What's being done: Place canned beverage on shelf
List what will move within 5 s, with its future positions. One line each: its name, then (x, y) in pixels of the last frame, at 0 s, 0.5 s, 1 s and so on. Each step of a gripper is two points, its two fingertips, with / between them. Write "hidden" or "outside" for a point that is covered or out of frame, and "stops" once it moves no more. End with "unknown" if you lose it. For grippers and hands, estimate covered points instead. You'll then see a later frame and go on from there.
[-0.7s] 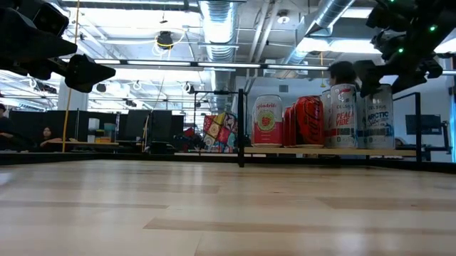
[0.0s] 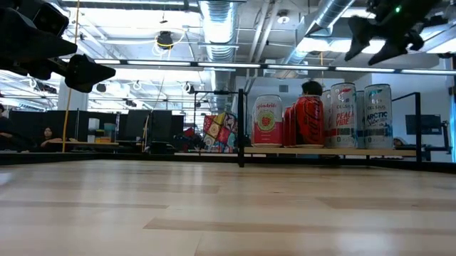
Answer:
robot's right gripper: (345, 59)/(370, 63) outside/(334, 21) (359, 33)/(359, 55) (349, 75)/(349, 75) (351, 81)/(351, 81) (351, 89)/(351, 91) stops

